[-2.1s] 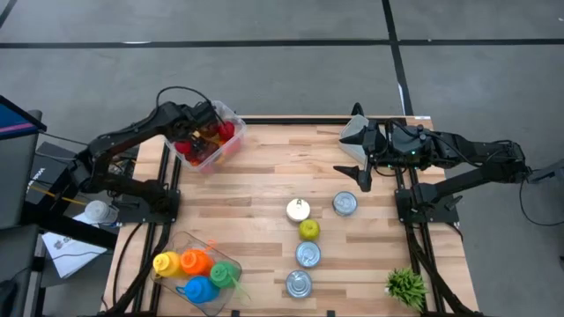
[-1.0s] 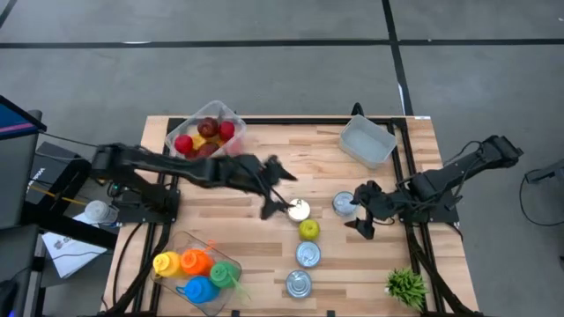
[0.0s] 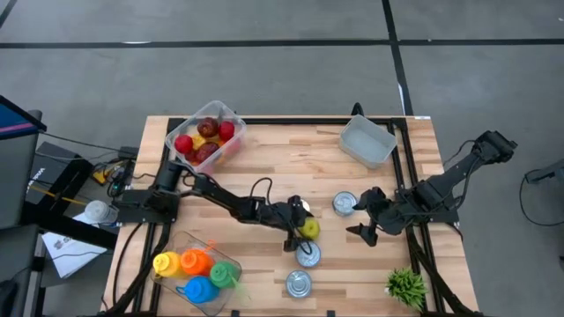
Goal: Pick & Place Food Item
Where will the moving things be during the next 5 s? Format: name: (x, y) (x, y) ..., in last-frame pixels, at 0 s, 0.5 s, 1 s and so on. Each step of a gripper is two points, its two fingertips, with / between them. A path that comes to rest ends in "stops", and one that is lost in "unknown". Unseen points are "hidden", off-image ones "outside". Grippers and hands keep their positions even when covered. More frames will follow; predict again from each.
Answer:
green apple: (308, 228) (310, 225) (314, 215) (277, 151) (252, 141) (227, 130) (206, 121) (204, 118) (219, 122) (223, 133) (221, 136)
robot's left gripper: (313, 217)/(312, 239) (311, 216)/(311, 233) (313, 207)/(315, 222) (275, 145)/(279, 161) (240, 120)/(244, 134) (228, 127)/(219, 128) (206, 110)/(212, 117) (198, 117)/(213, 121) (217, 118)/(230, 122) (217, 123)/(233, 131) (225, 104)/(239, 113)
robot's right gripper: (346, 230)/(352, 210) (346, 229)/(352, 210) (345, 229)/(351, 210) (337, 224)/(341, 204) (334, 215)/(340, 196) (332, 209)/(339, 191) (331, 206)/(338, 188) (330, 202)/(338, 184) (329, 200)/(338, 183) (329, 199)/(338, 183) (339, 200)/(351, 185)

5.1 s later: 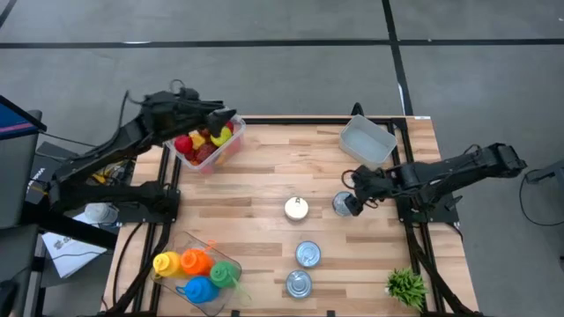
silver can: (345, 203) (345, 203) (345, 203) (343, 204) (341, 197) (338, 188) (347, 152) (355, 129) (357, 130) (357, 133) (359, 135)
robot's left gripper: (224, 102)/(236, 110) (220, 106)/(229, 113) (215, 106)/(222, 114) (212, 106)/(219, 114) stops
robot's right gripper: (343, 200)/(357, 187) (344, 199)/(358, 190) (347, 199)/(353, 193) (349, 197)/(350, 197) (347, 192)/(347, 192) (346, 181)/(346, 181) (350, 139)/(350, 139) (365, 124)/(365, 124) (366, 127)/(366, 127) stops

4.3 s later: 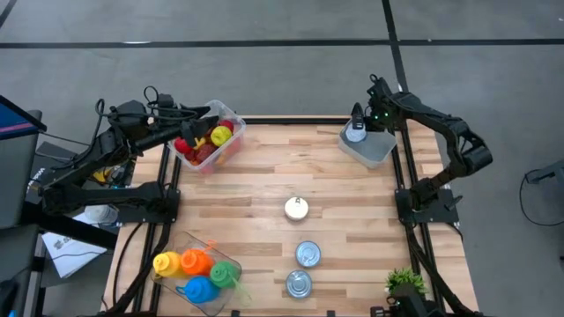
gold-lidded can: (297, 210) (297, 210) (297, 210) (297, 210) (297, 210) (293, 209) (294, 208) (297, 206) (305, 203) (324, 190) (336, 179)
robot's left gripper: (211, 108)/(218, 117) (211, 108)/(218, 117) (211, 109)/(218, 117) (205, 106)/(210, 116) (194, 113)/(199, 123) (196, 127)/(198, 138) (207, 138)/(208, 146) (213, 147)/(212, 153) stops
robot's right gripper: (364, 129)/(364, 129) (365, 128)/(365, 128) (361, 126)/(369, 126) (334, 146)/(342, 142) (307, 197)/(313, 189) (303, 206)/(309, 199) (296, 203)/(303, 196) (302, 201)/(303, 200) (310, 193)/(310, 193) (330, 184)/(330, 184) (340, 171)/(340, 171)

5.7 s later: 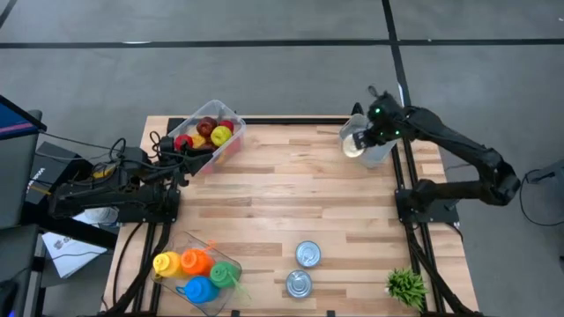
gold-lidded can: (353, 146) (365, 139) (367, 145) (370, 151) stops
silver can with red label: (308, 254) (308, 254) (308, 254) (308, 254) (308, 254) (308, 254) (308, 254) (307, 255) (305, 255) (271, 214) hidden
robot's left gripper: (214, 150)/(214, 155) (215, 151)/(214, 155) (216, 153)/(216, 157) (216, 153)/(216, 157) (216, 153)/(216, 157) (217, 154)/(216, 158) (218, 155)/(218, 159) (221, 156)/(222, 160) (221, 156)/(222, 160) (221, 156)/(222, 160) (232, 162)/(234, 166)
robot's right gripper: (361, 141)/(361, 141) (373, 132)/(373, 132) (375, 138)/(375, 138) (375, 143)/(376, 143) (367, 135)/(377, 134) (340, 191)/(346, 182) (323, 246)/(325, 226) (308, 247)/(311, 233) (308, 243)/(308, 242) (319, 219)/(319, 219) (312, 196)/(312, 196)

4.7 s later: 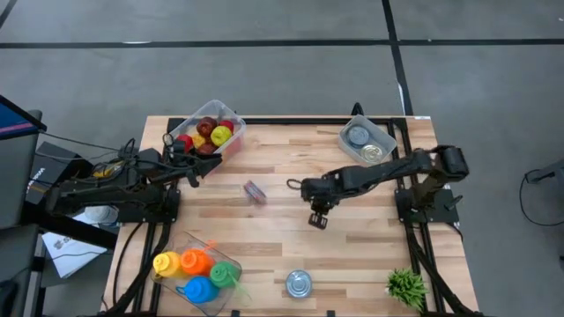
silver can with red label: (255, 193) hidden hidden hidden (227, 168) (227, 168) (227, 168) (227, 167) (228, 167) (229, 166) hidden
robot's left gripper: (222, 155)/(223, 159) (238, 162)/(240, 166) (228, 163)/(233, 168) (237, 171)/(240, 175) (265, 166)/(269, 171) (241, 167)/(244, 169) (229, 159)/(240, 169) (221, 163)/(232, 172) (223, 167)/(233, 176) (229, 168)/(236, 174) (243, 167)/(248, 171)
robot's right gripper: (313, 209)/(313, 209) (316, 193)/(316, 193) (319, 197)/(319, 197) (320, 197)/(320, 197) (322, 198)/(322, 198) (321, 195)/(321, 195) stops

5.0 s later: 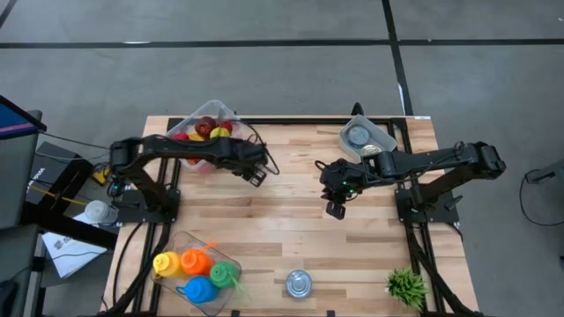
silver can with red label: hidden (281, 145) (285, 142) (289, 140) (290, 137) (290, 137) (294, 129) (344, 103) (359, 116) (359, 123) (359, 131)
robot's left gripper: (243, 167)/(248, 171) (273, 153)/(276, 156) (278, 146)/(280, 149) (285, 149)/(287, 152) (286, 148)/(287, 151) (288, 146)/(290, 149) (287, 143)/(291, 149) (285, 142)/(289, 148) (283, 141)/(286, 147) stops
robot's right gripper: (321, 197)/(322, 193) (301, 184)/(305, 171) (304, 143)/(307, 132) (301, 146)/(302, 134) (301, 142)/(301, 135) (302, 139)/(302, 134) (305, 131)/(306, 126) (350, 106)/(353, 105) (364, 117)/(366, 121) (362, 124)/(365, 128) (360, 123)/(367, 131)

